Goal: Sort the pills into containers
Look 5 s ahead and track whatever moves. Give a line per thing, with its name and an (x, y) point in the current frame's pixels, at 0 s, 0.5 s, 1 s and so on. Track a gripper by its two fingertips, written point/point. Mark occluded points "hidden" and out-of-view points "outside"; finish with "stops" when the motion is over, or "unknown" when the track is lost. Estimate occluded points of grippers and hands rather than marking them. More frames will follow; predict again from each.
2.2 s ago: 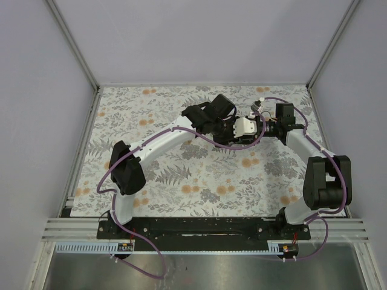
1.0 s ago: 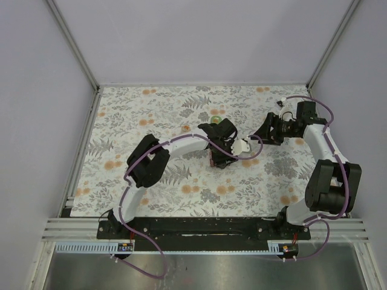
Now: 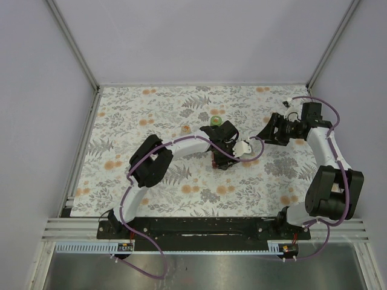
clear pill bottle: (187, 135) (187, 135) (187, 135) (187, 135) (187, 135) (187, 135) (187, 135) (187, 135) (187, 135) (187, 136) (202, 126)
small bottle cap with orange label: (186, 129) (186, 129) (186, 129) (186, 129) hidden hidden hidden hidden hidden hidden (205, 112)
robot's left gripper: (225, 162)/(226, 170) (226, 162)/(227, 170) (226, 160)/(227, 173) (226, 140)/(230, 160) (186, 115)/(200, 128) (174, 130)/(189, 139) (177, 128)/(194, 135) (181, 126)/(194, 132) (181, 129)/(190, 134) (182, 130)/(189, 135) (195, 114)/(201, 120)
robot's right gripper: (256, 137)/(265, 141) (262, 137)/(272, 140) (262, 137)/(272, 140) (263, 136)/(278, 139) (261, 132)/(275, 135) (248, 134)/(262, 133) (246, 134)/(260, 135) (246, 135)/(259, 136) (245, 135)/(258, 136) (243, 137)/(255, 135) (220, 137)/(230, 127)

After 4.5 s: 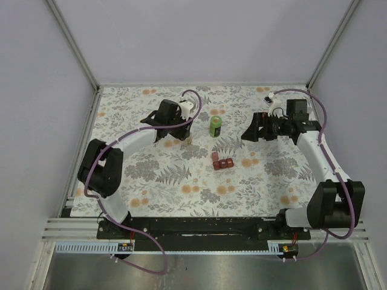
clear pill bottle: (187, 137) (203, 125) (216, 120) (218, 120) (218, 120) (218, 119) (218, 119) (217, 119) (217, 124) (217, 132) (216, 146)
small bottle cap with orange label: hidden (205, 112) (211, 112) (213, 111) (212, 112) (211, 111) (211, 111) (211, 112) (210, 117) (209, 126) (207, 141)
robot's left gripper: (182, 131)/(189, 135) (196, 113)/(201, 120) (209, 113)/(214, 119) (211, 113)/(216, 118) (209, 114)/(214, 118) (208, 112)/(213, 115) (209, 114)/(213, 116) (210, 114)/(214, 116) (207, 114)/(216, 120) (202, 109)/(209, 125) (208, 127)/(204, 152)
robot's right gripper: (242, 137)/(254, 135) (219, 136)/(229, 126) (210, 133)/(218, 119) (212, 134)/(219, 120) (212, 134)/(218, 120) (212, 135)/(218, 120) (212, 134)/(217, 121) (212, 133)/(216, 123) (212, 137)/(215, 126) (215, 147)/(217, 137) (218, 162)/(218, 153)

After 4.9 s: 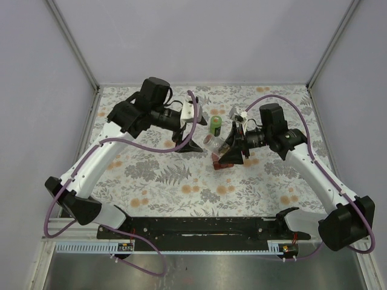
clear pill bottle: (216, 146) (216, 148) (217, 148) (218, 147) (220, 143) (223, 137) (227, 130) (222, 134) (216, 143) (215, 149) (216, 149)
small bottle cap with orange label: (207, 141) (207, 143) (208, 143) (209, 141) (212, 137) (216, 130) (220, 123) (216, 127) (209, 137) (207, 143) (207, 142)
robot's left gripper: (207, 125)/(203, 150) (214, 135)/(208, 157) (213, 139)/(209, 154) (212, 141)/(210, 152) (214, 138)/(214, 147) (217, 130)/(222, 135) (217, 127)/(223, 129) (208, 124)/(222, 134) (206, 128)/(203, 153) (212, 136)/(205, 158) (213, 141)/(210, 151)
robot's right gripper: (218, 161)/(218, 152) (219, 165)/(217, 156) (219, 167)/(218, 157) (219, 165)/(218, 156) (221, 160)/(223, 149) (222, 151)/(226, 140) (223, 146)/(229, 135) (222, 144)/(229, 133) (217, 162)/(217, 153) (217, 166)/(217, 157) (218, 167)/(217, 158)

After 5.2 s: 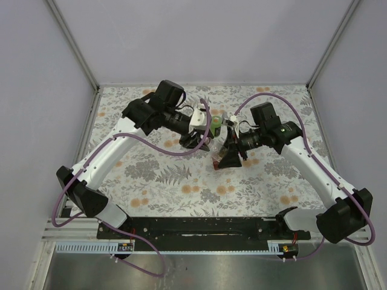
clear pill bottle: (217, 148) (222, 143) (226, 136) (226, 133) (217, 144) (212, 150) (212, 152) (214, 152) (219, 144) (226, 133) (228, 126)
small bottle cap with orange label: (208, 141) (215, 135) (219, 129) (220, 127) (210, 138) (204, 146) (204, 147) (205, 146) (210, 139) (218, 127) (220, 119)
robot's left gripper: (214, 140)/(211, 150) (217, 132)/(219, 140) (218, 129)/(223, 131) (215, 131)/(226, 133) (204, 119)/(205, 142) (209, 135)/(200, 160) (210, 140)/(202, 159) (209, 144)/(206, 154) (213, 135)/(212, 145) (216, 124)/(219, 131) (221, 114)/(226, 118)
robot's right gripper: (218, 166)/(218, 156) (222, 157)/(225, 146) (224, 151)/(230, 140) (223, 147)/(229, 135) (218, 161)/(221, 150) (215, 167)/(215, 158) (216, 171)/(215, 162) (216, 169)/(216, 160) (221, 159)/(224, 148) (223, 147)/(229, 135) (227, 136)/(235, 124)

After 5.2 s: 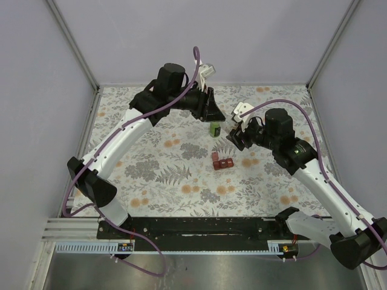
clear pill bottle: (229, 125) (227, 124) (227, 124) (227, 127) (227, 128) (227, 128) (227, 135) (232, 145) (235, 156) (234, 161) (233, 163)
small bottle cap with orange label: (221, 117) hidden hidden (177, 143) stops
robot's left gripper: (220, 114)/(225, 118) (216, 115)/(220, 120) (191, 114)/(197, 120) (176, 142)/(181, 148) (176, 141)/(181, 147) (176, 140)/(181, 147) (174, 138)/(183, 151) (176, 127)/(187, 140) (192, 134)/(201, 144) (206, 142)/(212, 149) (213, 149)/(217, 155)
robot's right gripper: (227, 136)/(234, 125) (225, 136)/(233, 124) (225, 138)/(233, 127) (225, 141)/(233, 130) (225, 142)/(233, 131) (225, 142)/(233, 131) (225, 146)/(233, 136) (229, 158)/(236, 148) (233, 165)/(239, 155) (238, 173)/(242, 162) (240, 174)/(244, 164)

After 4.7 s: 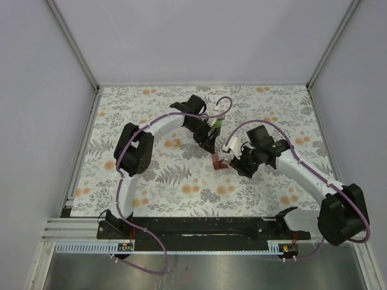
robot's left gripper: (209, 146)/(214, 153) (213, 151)/(217, 156) (215, 153)/(217, 156) stops

